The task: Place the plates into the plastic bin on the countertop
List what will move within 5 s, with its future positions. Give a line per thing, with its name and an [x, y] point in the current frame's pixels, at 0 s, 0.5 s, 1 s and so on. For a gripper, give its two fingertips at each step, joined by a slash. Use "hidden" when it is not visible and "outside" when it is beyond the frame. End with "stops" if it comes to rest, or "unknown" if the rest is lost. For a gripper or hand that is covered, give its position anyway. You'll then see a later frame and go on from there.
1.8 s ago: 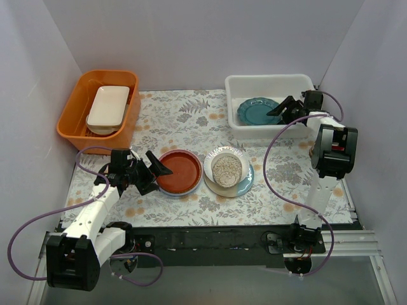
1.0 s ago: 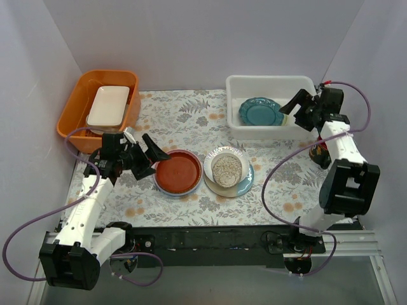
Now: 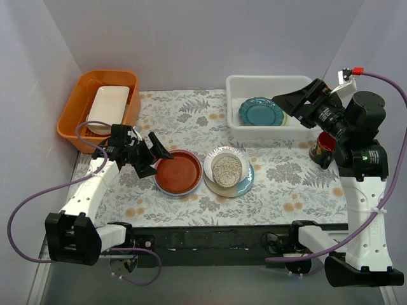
robot's left gripper: [158, 171]/[173, 157] [166, 172]/[182, 159] [166, 171]/[182, 158] [166, 171]/[181, 158] [165, 171]/[181, 158] [163, 176]/[179, 163] [158, 180]/[175, 166] [156, 185]/[171, 171] [161, 182]/[169, 176] [160, 179]/[167, 172] [158, 183]/[165, 177]
robot's right gripper: [274, 97]/[287, 106] [275, 97]/[288, 108] [276, 98]/[288, 109] [273, 100]/[284, 110] [260, 139]/[271, 145] [236, 163]/[249, 166] [213, 173]/[227, 174] [209, 172]/[223, 174] [209, 175]/[223, 176] [209, 175]/[223, 177] [209, 178]/[223, 179]

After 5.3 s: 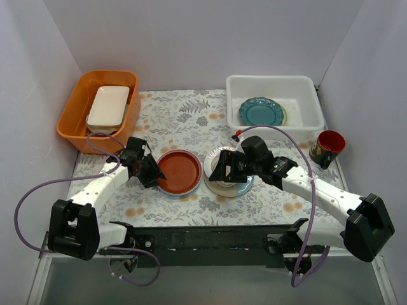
red plate: [179, 172] [180, 171] [182, 168] [188, 165] [197, 168] [200, 171] [201, 173] [202, 173] [203, 174] [205, 167] [217, 141]
robot's left gripper: [159, 183]/[165, 179] [163, 182]/[164, 181] [164, 182]/[165, 181] [166, 175]/[167, 175] [178, 178]/[178, 178] [183, 181]/[184, 181] [182, 181]/[183, 181] [178, 185]/[188, 178] [174, 187]/[191, 176] [173, 184]/[190, 174] [173, 183]/[190, 173]
robot's right gripper: [209, 179]/[223, 180] [209, 180]/[223, 181] [209, 180]/[223, 182] [208, 180]/[222, 181] [207, 179]/[221, 180] [209, 179]/[220, 181] [212, 179]/[214, 179] [213, 180]/[215, 181] [214, 181]/[216, 181] [215, 175]/[217, 175] [224, 151]/[226, 152]

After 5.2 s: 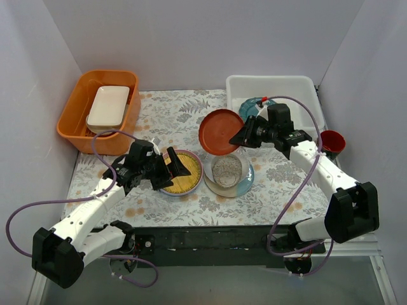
red plate: [221, 132] [232, 113] [246, 105] [254, 98] [256, 99] [256, 103] [258, 107] [260, 112] stops
robot's left gripper: [173, 183]/[190, 173] [173, 188]/[190, 178] [173, 194]/[189, 183] [172, 196]/[189, 186] [172, 197]/[189, 187] [173, 198]/[189, 187] [173, 197]/[189, 186] [172, 194]/[188, 183] [170, 194]/[187, 183] [167, 193]/[185, 182] [165, 186]/[184, 175]
robot's right gripper: [230, 141]/[232, 142] [240, 123]/[242, 124] [253, 115]/[254, 117] [260, 108]/[261, 110] [263, 105]/[264, 107] [262, 112]/[263, 114] [263, 115]/[264, 117] [264, 118]/[268, 122] [269, 112]/[280, 121] [278, 93]/[292, 103] [266, 93]/[281, 101]

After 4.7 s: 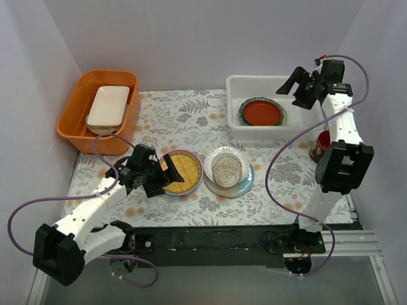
yellow woven plate: [179, 173] [179, 173] [179, 173] [179, 173] [178, 173] [178, 172] [181, 170] [185, 169] [190, 168] stops
robot's left gripper: [165, 191]/[184, 180] [164, 186]/[183, 175] [157, 184]/[177, 173] [157, 182]/[175, 171] [158, 181]/[176, 170] [159, 185]/[176, 175] [162, 184]/[179, 174] [167, 182]/[177, 176] [173, 180]/[175, 179] stops
robot's right gripper: [277, 92]/[292, 102] [254, 97]/[270, 102] [218, 130]/[235, 130] [213, 146]/[230, 145] [215, 152]/[231, 151] [210, 159]/[226, 158] [200, 164]/[216, 163] [196, 165]/[211, 165] [196, 165]/[210, 165] [199, 165]/[210, 165] [204, 164]/[208, 164]

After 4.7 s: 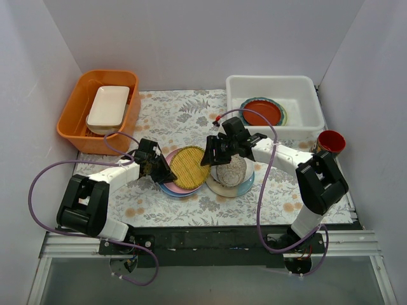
yellow woven plate: [190, 168] [190, 168] [189, 168] [187, 169] [187, 168] [186, 167] [187, 167] [192, 162] [206, 146] [226, 121] [246, 104]
robot's left gripper: [173, 180]/[175, 178] [172, 181]/[175, 179] [173, 181]/[175, 179] [172, 182]/[174, 180] [166, 186]/[175, 180] [162, 179]/[180, 169] [162, 173]/[179, 163] [163, 173]/[179, 163] [165, 170]/[181, 160] [168, 171]/[183, 161] [169, 171]/[184, 161]
robot's right gripper: [201, 164]/[209, 164] [205, 164]/[207, 164] [203, 165]/[204, 165] [203, 166]/[203, 166] [201, 165]/[201, 165] [201, 161]/[201, 161] [204, 164]/[204, 164] [209, 161]/[209, 161] [224, 144]/[224, 144] [243, 121]/[243, 121] [263, 109]/[263, 109]

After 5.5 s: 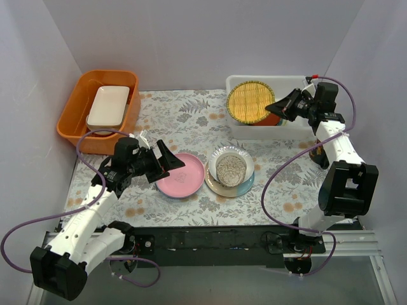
yellow woven plate: [251, 102] [254, 105] [257, 105] [257, 105] [257, 107] [258, 110] stops
robot's left gripper: [170, 173]/[184, 164] [170, 177]/[185, 168] [170, 180]/[185, 171] [170, 184]/[185, 175] [170, 187]/[185, 177] [170, 188]/[185, 178] [169, 187]/[184, 177] [169, 187]/[183, 177] [168, 188]/[183, 178] [165, 190]/[182, 179] [160, 191]/[177, 178]
robot's right gripper: [267, 108]/[267, 108] [268, 109]/[268, 109] [271, 111]/[271, 111] [270, 111]/[270, 111] [270, 113]/[270, 113] [270, 116]/[270, 116] [272, 113]/[275, 120] [280, 100]/[288, 113] [278, 92]/[286, 104] [252, 101]/[263, 109] [225, 132]/[238, 136]

